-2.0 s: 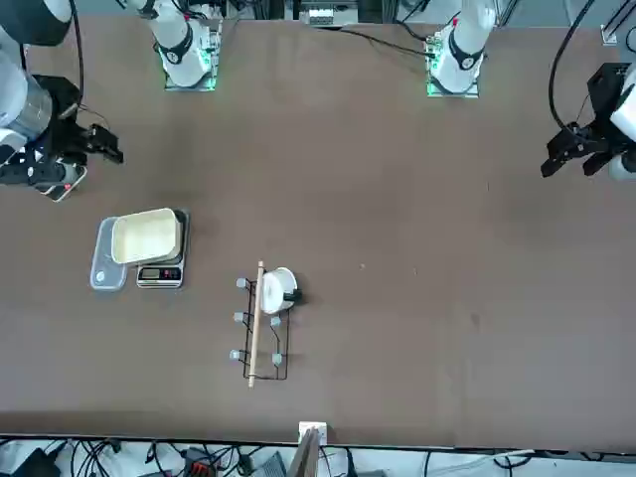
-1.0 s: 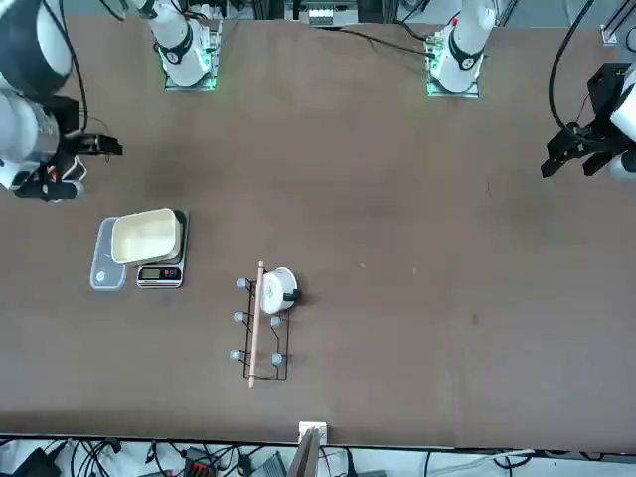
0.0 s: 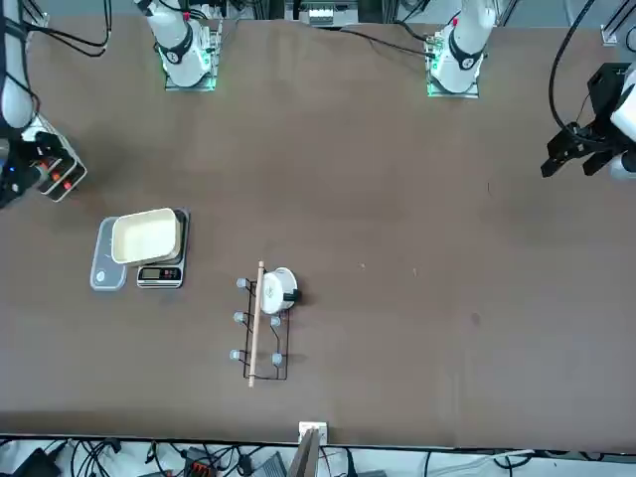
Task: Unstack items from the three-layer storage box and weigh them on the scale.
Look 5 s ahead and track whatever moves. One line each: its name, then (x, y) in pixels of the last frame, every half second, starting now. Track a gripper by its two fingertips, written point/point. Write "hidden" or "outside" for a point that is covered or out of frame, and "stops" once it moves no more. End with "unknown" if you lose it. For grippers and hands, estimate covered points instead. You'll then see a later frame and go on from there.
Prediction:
translucent drawer with orange handle (first tier): (35, 147) (35, 147) (35, 147) (35, 147) (35, 147) (35, 147) (35, 148) (40, 156) (50, 175) (54, 182) (54, 182)
left gripper: (66, 157)/(52, 136) (52, 161)/(47, 142) (41, 166)/(53, 155) (40, 168)/(52, 160) (41, 167)/(49, 161) (42, 166)/(47, 162) (42, 167)/(47, 164) (47, 175)/(52, 172) (58, 194)/(63, 191) (62, 195)/(71, 187) (58, 186)/(70, 173)

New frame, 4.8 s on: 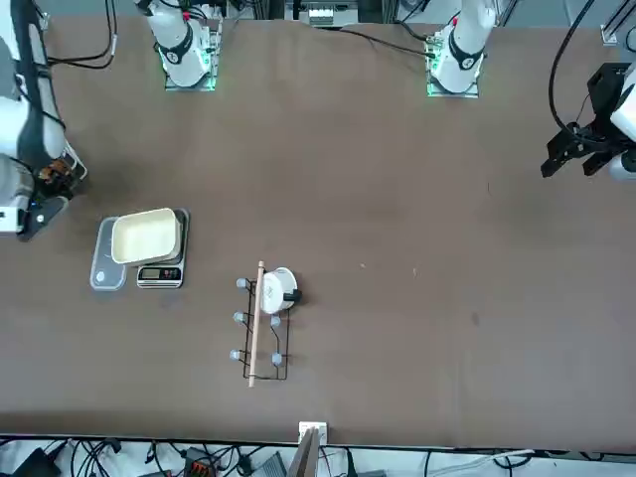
brown chicken wing: (54, 179) (54, 179) (54, 179) (54, 179) (54, 179) (53, 179) (47, 180) (43, 191) (103, 215) (131, 230) (141, 236)
left gripper: (62, 189)/(75, 177) (54, 184)/(64, 169) (47, 179)/(53, 162) (50, 183)/(64, 169) (50, 182)/(62, 171) (50, 181)/(60, 173) (46, 183)/(53, 174) (46, 196)/(46, 185) (111, 226)/(110, 217) (135, 235)/(135, 227) (136, 235)/(135, 224)

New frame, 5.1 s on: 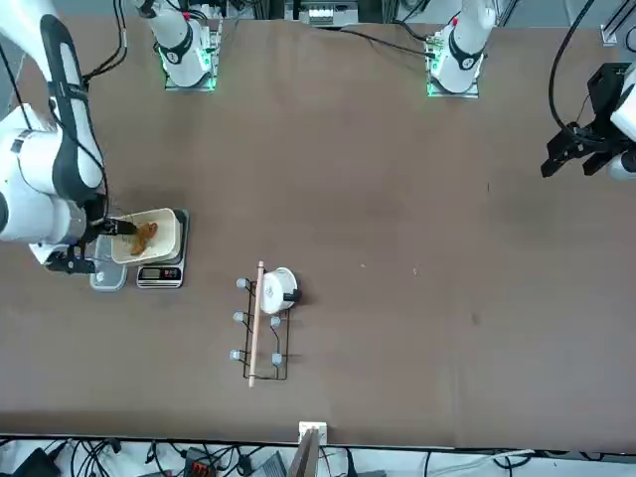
translucent drawer with orange handle (first tier): hidden hidden (54, 182) (54, 182) (44, 164) (36, 149) hidden hidden hidden hidden hidden
left gripper: (135, 235)/(134, 223) (114, 218)/(113, 208) (92, 202)/(93, 193) (73, 193)/(77, 188) (54, 183)/(59, 179) (45, 169)/(50, 165) (55, 176)/(63, 170) (59, 181)/(70, 173) (55, 181)/(67, 173) (53, 179)/(62, 173) (55, 178)/(60, 174)

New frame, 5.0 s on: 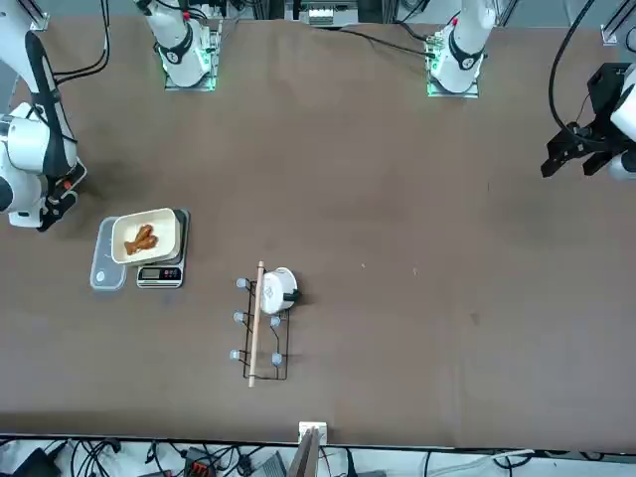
translucent drawer with orange handle (second tier): hidden hidden hidden (59, 176) (65, 186) stops
left gripper: (55, 178)/(60, 174) (55, 178)/(60, 174) (58, 183)/(63, 179) (67, 195)/(72, 191) (72, 204)/(79, 198) (69, 201)/(77, 190) (60, 187)/(67, 174) (53, 184)/(64, 170) (56, 187)/(69, 174) (59, 190)/(73, 177) (59, 190)/(72, 178)

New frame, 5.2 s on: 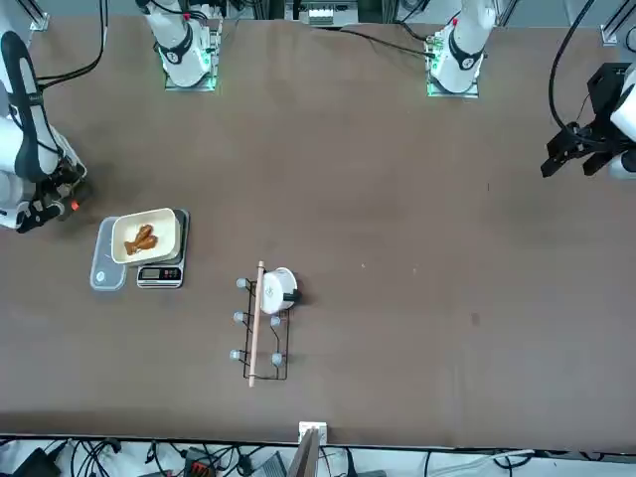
translucent drawer with orange handle (second tier): (66, 188) (66, 188) (66, 188) (66, 188) (66, 188) (66, 188) (66, 188) (66, 188) (65, 186) (56, 173) (52, 166)
white steamed bun: (63, 187) (63, 187) (59, 196) (79, 214) (105, 227) (118, 234) (127, 238) stops
left gripper: (60, 191)/(72, 179) (60, 190)/(71, 179) (61, 197)/(68, 187) (85, 213)/(88, 203) (105, 220)/(107, 211) (104, 215)/(105, 207) (97, 209)/(98, 201) (78, 202)/(81, 195) (74, 204)/(79, 199) (64, 191)/(70, 186) (61, 186)/(66, 181)

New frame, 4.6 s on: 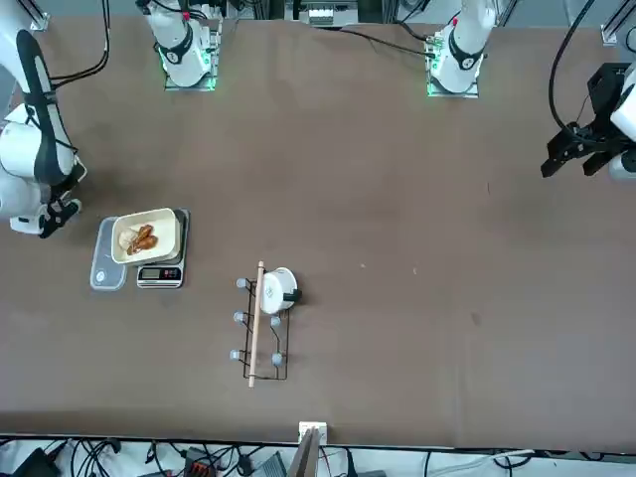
translucent drawer with orange handle (third tier): (58, 169) (58, 169) (58, 169) (58, 169) (58, 169) (58, 169) (58, 169) (58, 170) (59, 171) (60, 172) (69, 185)
left gripper: (62, 188)/(68, 183) (60, 185)/(66, 180) (59, 182)/(65, 177) (63, 183)/(71, 177) (66, 187)/(77, 179) (65, 188)/(77, 180) (65, 188)/(74, 182) (66, 187)/(72, 183) (67, 189)/(73, 185) (68, 190)/(74, 186) (77, 203)/(82, 199)

